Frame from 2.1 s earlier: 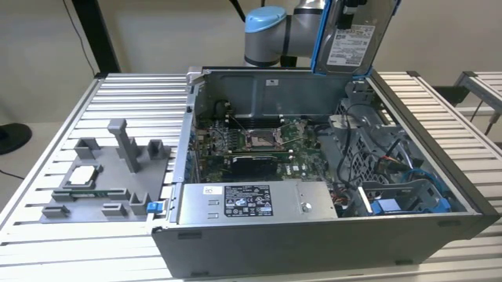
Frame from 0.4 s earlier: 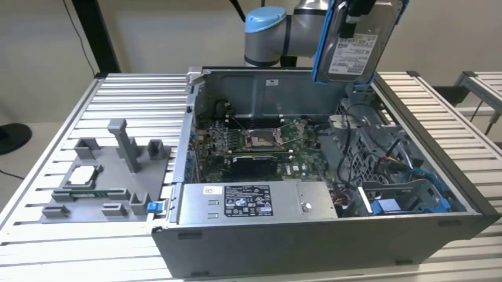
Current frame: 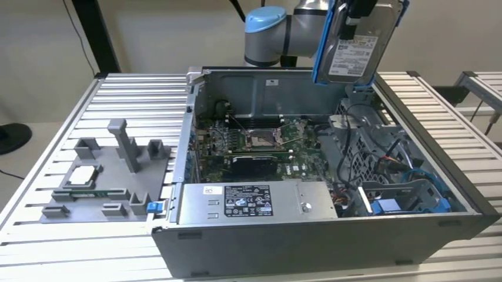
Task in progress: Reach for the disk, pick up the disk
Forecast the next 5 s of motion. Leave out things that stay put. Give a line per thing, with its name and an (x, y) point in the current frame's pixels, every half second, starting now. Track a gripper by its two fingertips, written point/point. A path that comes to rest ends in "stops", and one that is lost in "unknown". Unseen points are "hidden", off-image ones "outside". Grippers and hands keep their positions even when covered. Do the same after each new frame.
hard disk in blue caddy: (358, 42) (359, 44) (359, 47) (360, 49) (360, 50) (360, 52) (362, 54) (366, 57) (371, 59) (375, 60) (379, 60)
gripper: (352, 35)/(352, 35) (352, 37)/(352, 37) (353, 39)/(353, 39) (353, 41)/(353, 41) (353, 42)/(353, 42) (353, 44)/(353, 44) (355, 47)/(355, 47) (361, 50)/(361, 50) (365, 53)/(365, 53) (368, 52)/(368, 52) (373, 53)/(373, 53)

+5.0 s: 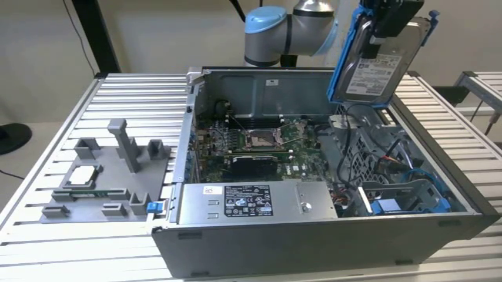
hard disk in blue caddy: (379, 60) (385, 63) (392, 64) (398, 68) (403, 73) (409, 78) (414, 84) (419, 90) (423, 95) (427, 100) (431, 105)
gripper: (373, 53)/(373, 53) (379, 55)/(379, 55) (385, 57)/(385, 57) (391, 61)/(391, 61) (396, 66)/(396, 66) (402, 72)/(402, 72) (407, 78)/(407, 78) (411, 84)/(411, 84) (414, 88)/(414, 88) (416, 91)/(416, 91) (421, 97)/(421, 97)

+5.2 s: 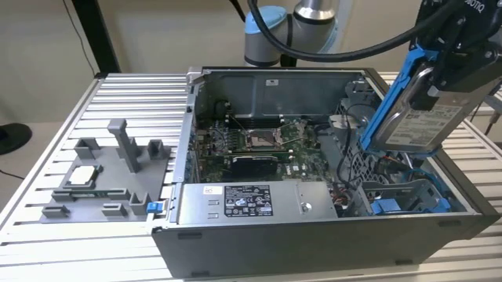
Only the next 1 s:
hard disk in blue caddy: (432, 107) (436, 114) (441, 121)
gripper: (424, 101)/(424, 101) (431, 108)/(431, 108) (437, 116)/(437, 116)

